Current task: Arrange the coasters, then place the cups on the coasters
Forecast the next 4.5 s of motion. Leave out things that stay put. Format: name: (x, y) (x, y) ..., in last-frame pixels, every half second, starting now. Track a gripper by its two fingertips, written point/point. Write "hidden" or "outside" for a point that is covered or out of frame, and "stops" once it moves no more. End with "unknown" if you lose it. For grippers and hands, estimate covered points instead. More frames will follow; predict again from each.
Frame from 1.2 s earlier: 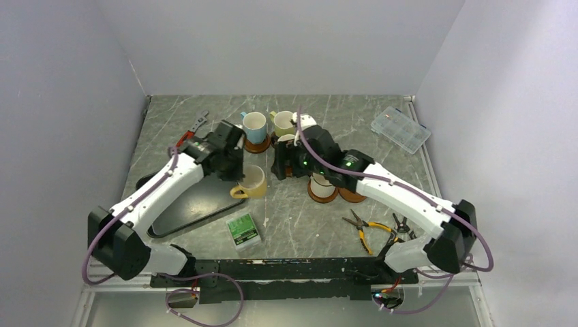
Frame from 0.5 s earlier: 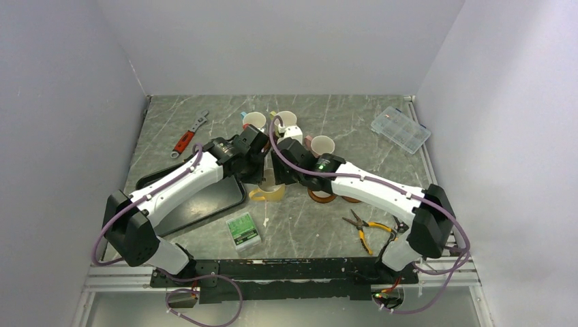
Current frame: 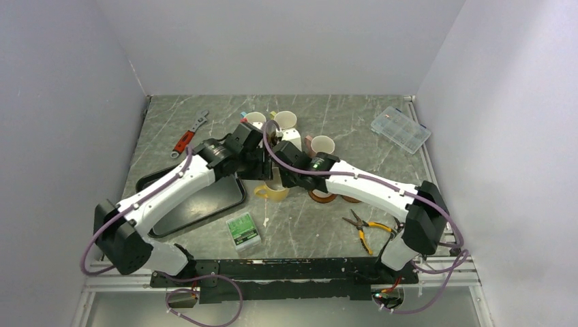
yellow mug: (275, 186) (338, 157) (363, 158) (359, 172) (356, 177) stops
robot's left gripper: (254, 176)/(272, 177) (205, 140)/(231, 136) (171, 158)/(196, 149) (168, 153)/(193, 144) (168, 153)/(193, 144) (168, 153)/(193, 144) (168, 153)/(193, 144) (168, 153)/(193, 144) (166, 151)/(191, 142) (155, 150)/(183, 142)
robot's right gripper: (286, 177)/(288, 176) (351, 137)/(353, 137) (382, 167)/(384, 168) (374, 180)/(375, 181) (369, 183)/(371, 185) (369, 185)/(370, 186) (369, 184)/(370, 185) (363, 174)/(375, 189) (359, 159)/(383, 174) (374, 144)/(403, 153)

